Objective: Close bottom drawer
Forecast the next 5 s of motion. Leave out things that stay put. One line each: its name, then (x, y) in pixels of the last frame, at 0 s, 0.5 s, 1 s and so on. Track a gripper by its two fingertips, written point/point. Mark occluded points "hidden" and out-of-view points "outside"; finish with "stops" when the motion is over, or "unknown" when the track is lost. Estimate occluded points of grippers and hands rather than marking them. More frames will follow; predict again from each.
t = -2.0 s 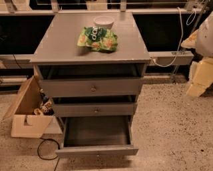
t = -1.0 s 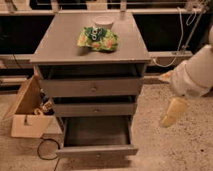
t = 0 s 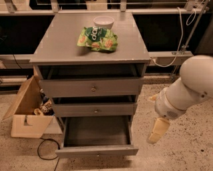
grey drawer with round knob: (97, 136) (97, 136) (97, 136) (97, 136) (97, 136) (97, 136) (97, 136) (97, 136) (97, 136) (97, 133) (97, 132)
robot gripper with yellow fingers: (148, 99)/(150, 142) (140, 115)/(141, 154) (133, 127)/(133, 161) (129, 133)/(131, 165) (125, 136)/(129, 167) (122, 141)/(126, 166) (119, 151)/(122, 163) (120, 156)/(121, 159) (119, 155)/(120, 157) (120, 149)/(120, 151) (119, 147)/(120, 149)

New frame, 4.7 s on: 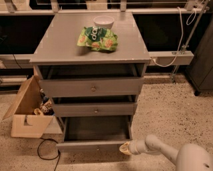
grey drawer with round knob: (97, 132) (97, 131) (97, 130) (97, 128) (97, 126) (97, 124) (97, 123) (97, 121) (97, 120) (97, 118) (97, 118)
robot gripper with yellow fingers: (119, 148)/(120, 150) (119, 147)/(120, 149) (119, 145)/(119, 147) (118, 142)/(118, 144) (117, 139)/(117, 141) (117, 136)/(117, 138) (116, 133)/(117, 136) (116, 131)/(116, 133) (116, 129)/(116, 131) (115, 127)/(115, 130) (113, 125)/(113, 127)

